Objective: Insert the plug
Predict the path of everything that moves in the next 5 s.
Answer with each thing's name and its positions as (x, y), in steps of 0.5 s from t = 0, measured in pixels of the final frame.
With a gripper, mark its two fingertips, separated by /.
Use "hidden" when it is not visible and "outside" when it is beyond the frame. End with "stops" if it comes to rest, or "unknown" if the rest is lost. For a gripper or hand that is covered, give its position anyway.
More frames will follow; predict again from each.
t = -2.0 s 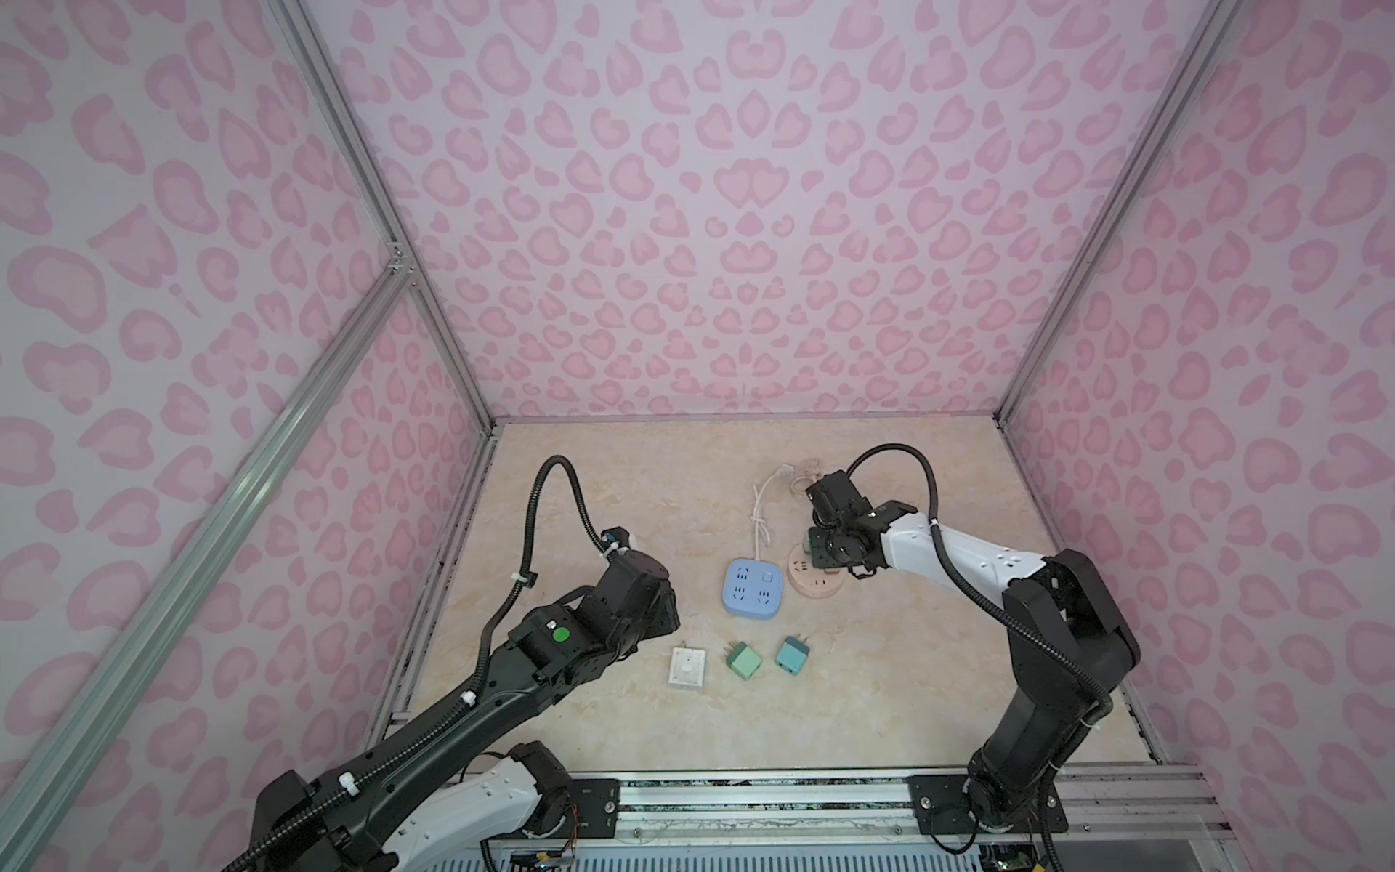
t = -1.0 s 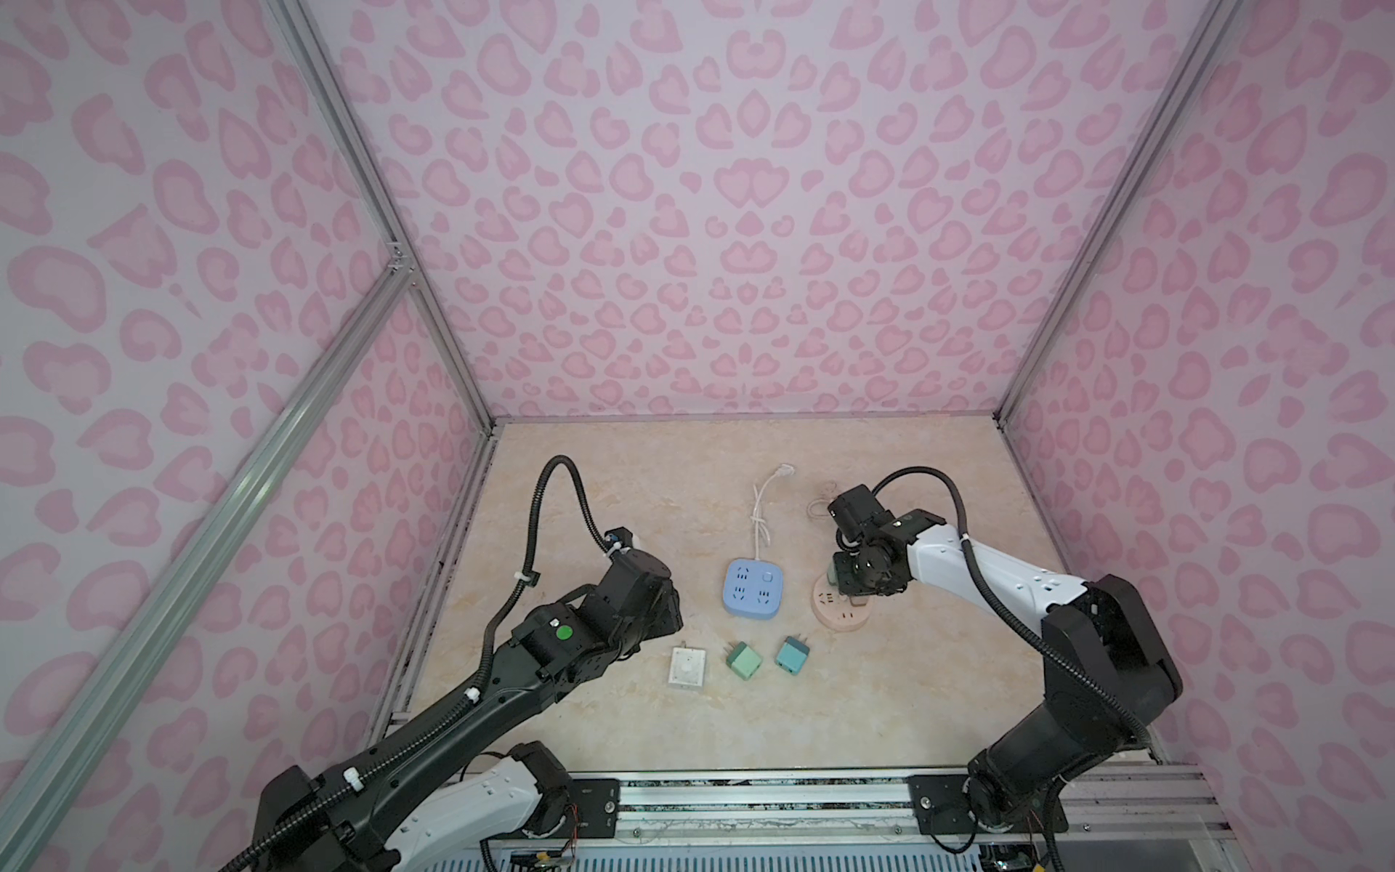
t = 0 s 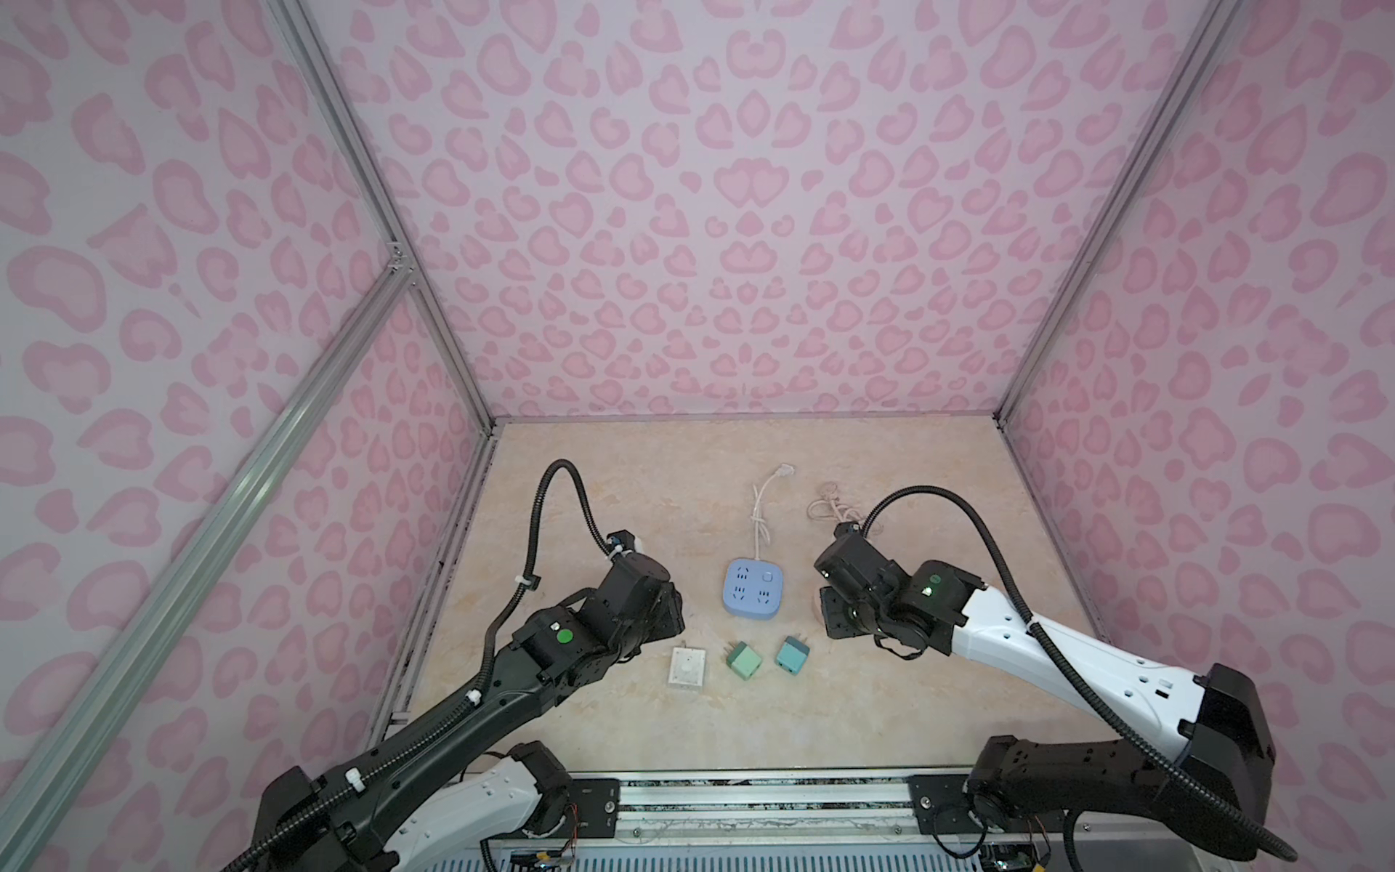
teal plug: (791, 654) (791, 654) hidden hidden hidden hidden hidden (760, 645) (754, 641) (754, 640) (752, 625)
robot's left gripper: (646, 606)/(680, 598) (649, 605)/(683, 596) (648, 606)/(683, 599) (649, 607)/(683, 599) (653, 608)/(686, 601) (657, 606)/(689, 599) (685, 619)/(714, 614) (727, 626)/(750, 622) (733, 628)/(752, 624) (745, 627)/(754, 625) (742, 614)/(752, 611)
robot's right gripper: (825, 609)/(857, 604) (787, 632)/(834, 631) (770, 650)/(813, 653) (782, 654)/(821, 656) (788, 661)/(820, 660) (791, 662)/(810, 660) (777, 647)/(794, 640) (752, 649)/(767, 637) (744, 647)/(758, 634) (745, 647)/(760, 633) (744, 631)/(760, 619)

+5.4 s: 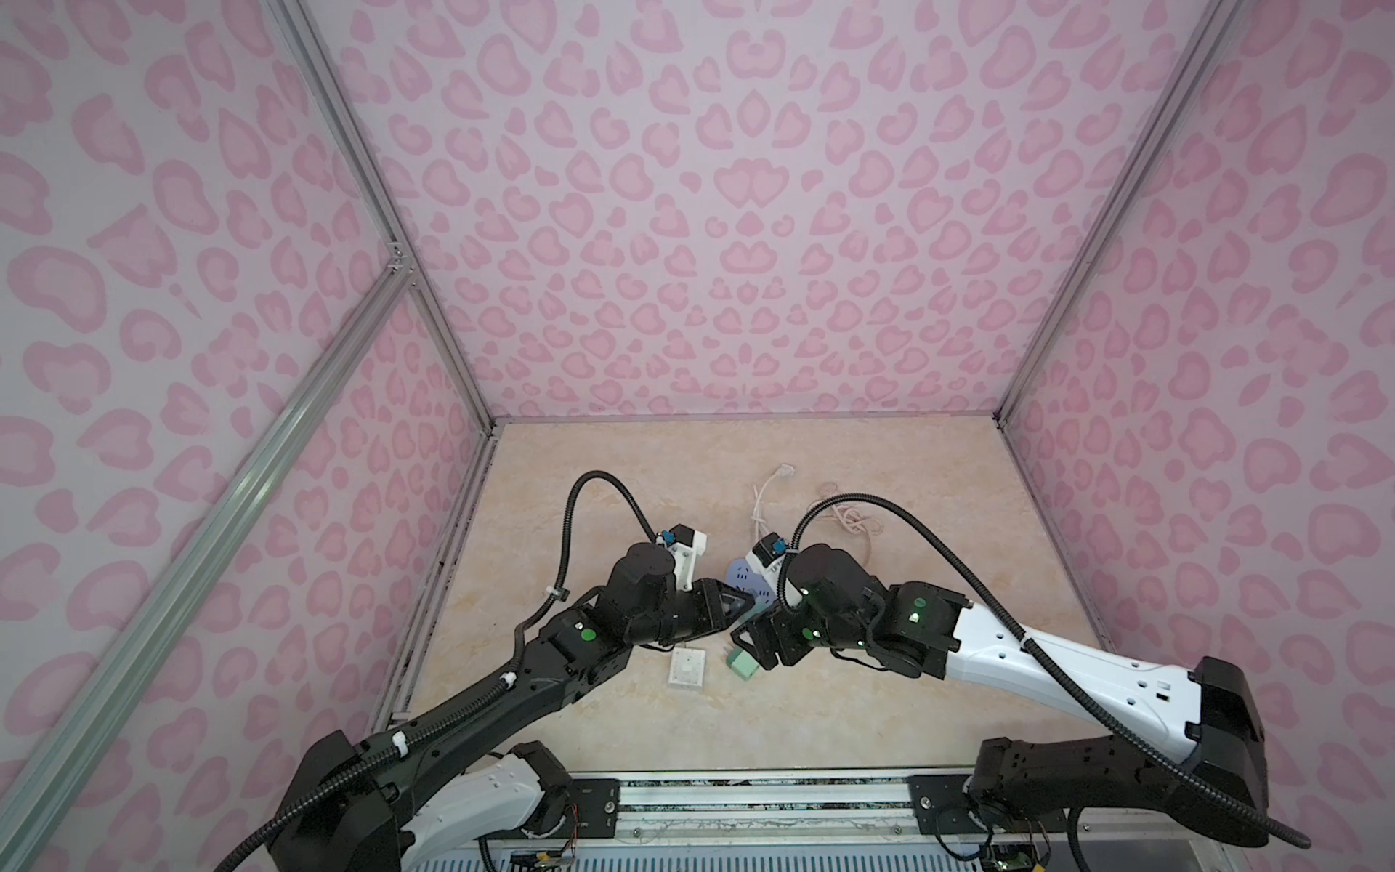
teal plug: (750, 615) (751, 576) (750, 559) (745, 560) (741, 556) (740, 546) (739, 536) (753, 539) (783, 547) hidden (839, 597)
robot's left gripper: (742, 604)/(752, 600) (734, 569)/(744, 564) (737, 552)/(747, 547) (729, 563)/(738, 557) (719, 546)/(724, 539) (732, 538)/(735, 530) (729, 534)/(731, 526) (718, 540)/(731, 515) (601, 586)/(657, 568) (598, 598)/(656, 583) (620, 598)/(675, 583)
robot's right gripper: (735, 635)/(774, 607) (791, 594)/(827, 584) (776, 586)/(809, 583) (796, 592)/(821, 595) (773, 564)/(787, 573) (757, 533)/(763, 541) (738, 524)/(739, 531) (736, 526)/(736, 532) (783, 535)/(792, 538) (834, 564)/(848, 564) (836, 579)/(849, 578)

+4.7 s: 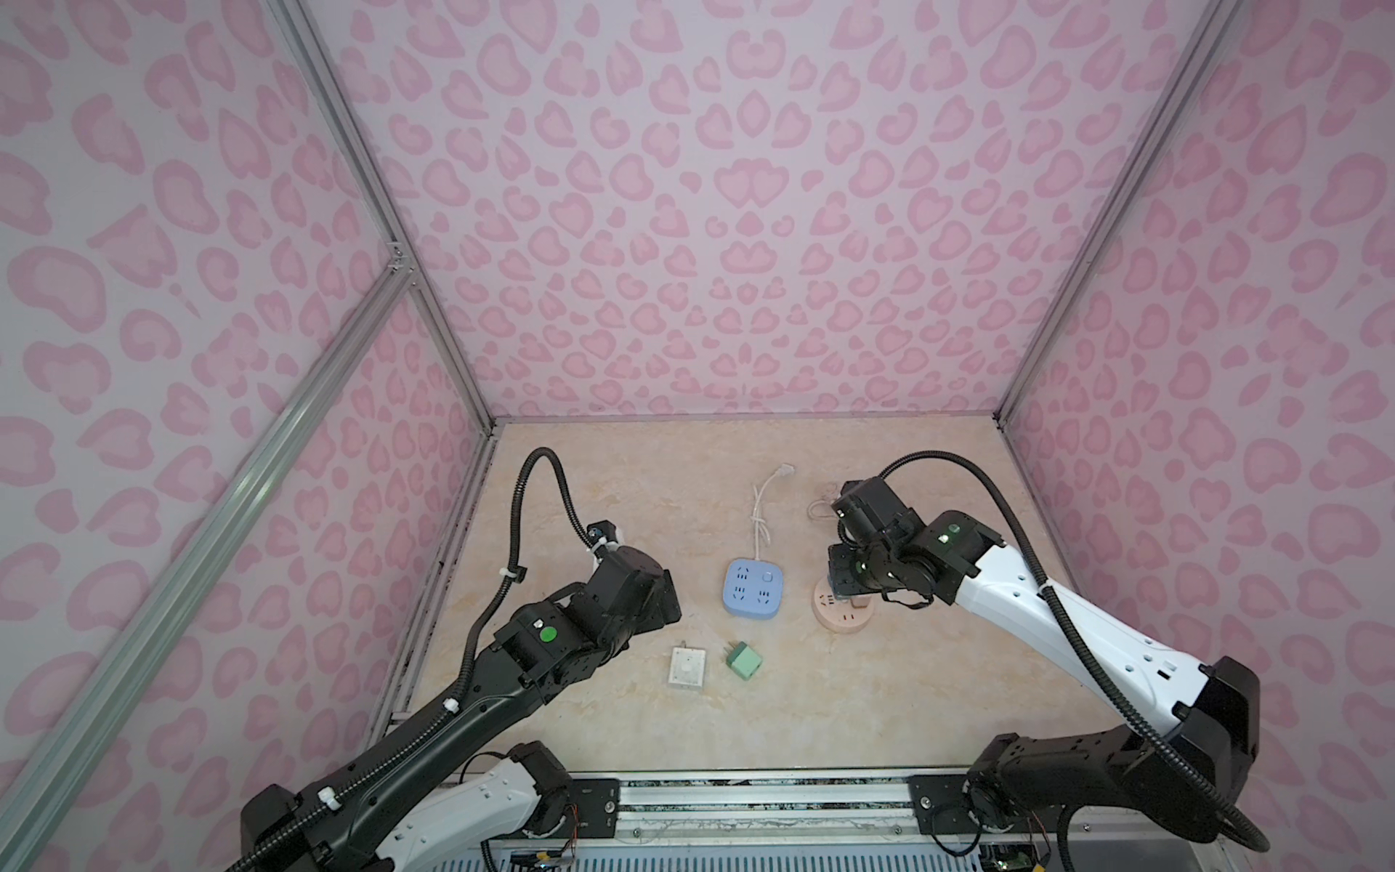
robot's right gripper: (835, 572)/(849, 571) (835, 584)/(848, 582) (832, 580)/(845, 579) (829, 581)/(841, 580) (825, 582)/(838, 581) (825, 591)/(838, 589) (824, 596)/(837, 595) (823, 597)/(836, 596) (823, 597)/(836, 596) (820, 601)/(844, 600) (806, 612)/(832, 607)

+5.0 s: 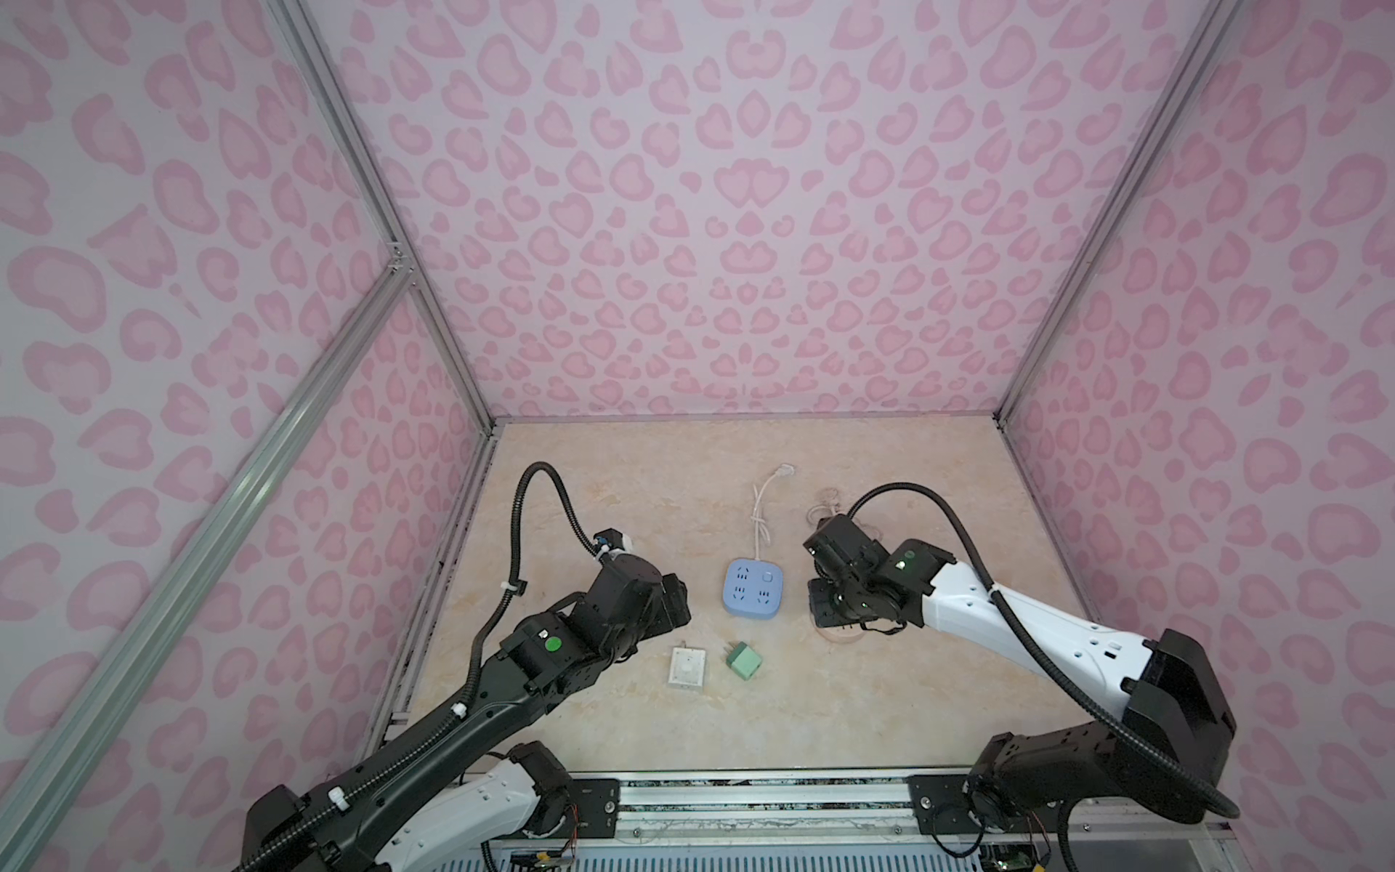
light green plug: (743, 658) (743, 658) hidden hidden hidden hidden hidden (756, 640) stops
robot's left gripper: (634, 603)/(684, 587) (618, 615)/(666, 595) (613, 628)/(661, 607) (619, 624)/(666, 604) (621, 624)/(668, 604) (621, 625)/(668, 605) (628, 631)/(673, 611) (680, 625)/(717, 607) (716, 631)/(746, 617) (731, 631)/(754, 621) (747, 633)/(756, 630)
robot's right gripper: (811, 609)/(837, 605) (743, 658)/(776, 641) (743, 644)/(775, 628) (733, 656)/(763, 636) (733, 672)/(760, 650) (737, 674)/(756, 658) (742, 662)/(757, 650) (758, 647)/(772, 632) (752, 644)/(766, 628) stops

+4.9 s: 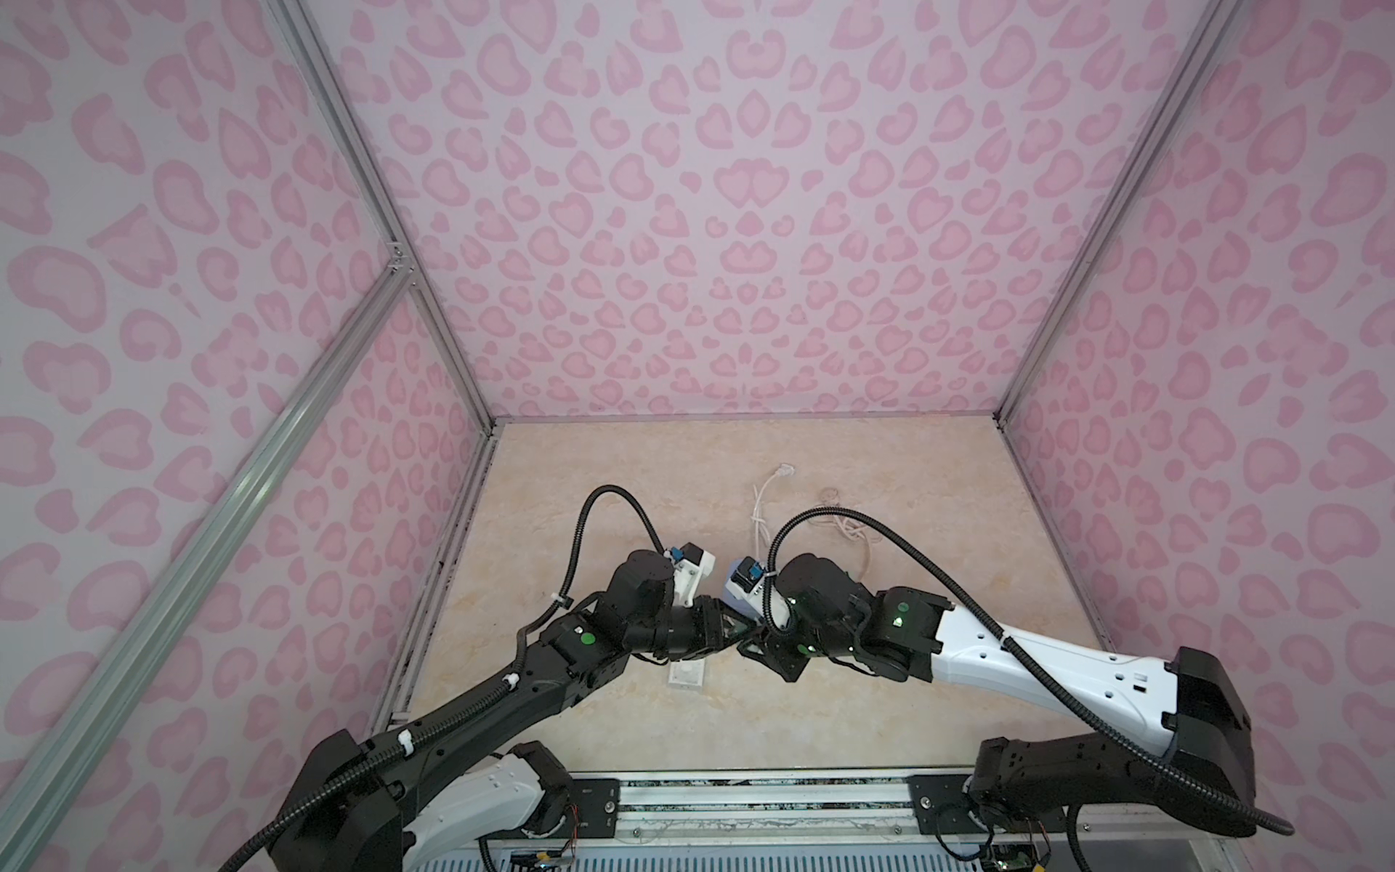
light green plug: (750, 632) (748, 626) (754, 589) (752, 589) (753, 574) (758, 555) (758, 552) (755, 553) (749, 531) (747, 531) (744, 553)
robot's left gripper: (746, 634)/(757, 629) (745, 623)/(756, 619) (748, 588)/(756, 578) (745, 589)/(751, 578) (748, 577)/(751, 562) (755, 560)/(755, 545) (756, 557)/(755, 542) (754, 559)/(753, 544) (639, 564)/(676, 524) (577, 600)/(630, 567) (574, 614)/(627, 581)
robot's right gripper: (742, 646)/(755, 630) (742, 639)/(756, 620) (788, 612)/(807, 591) (793, 604)/(817, 582) (779, 588)/(800, 560) (761, 578)/(778, 551) (755, 563)/(768, 543) (750, 563)/(760, 547) (753, 537)/(769, 531) (743, 532)/(764, 535) (733, 552)/(754, 557)

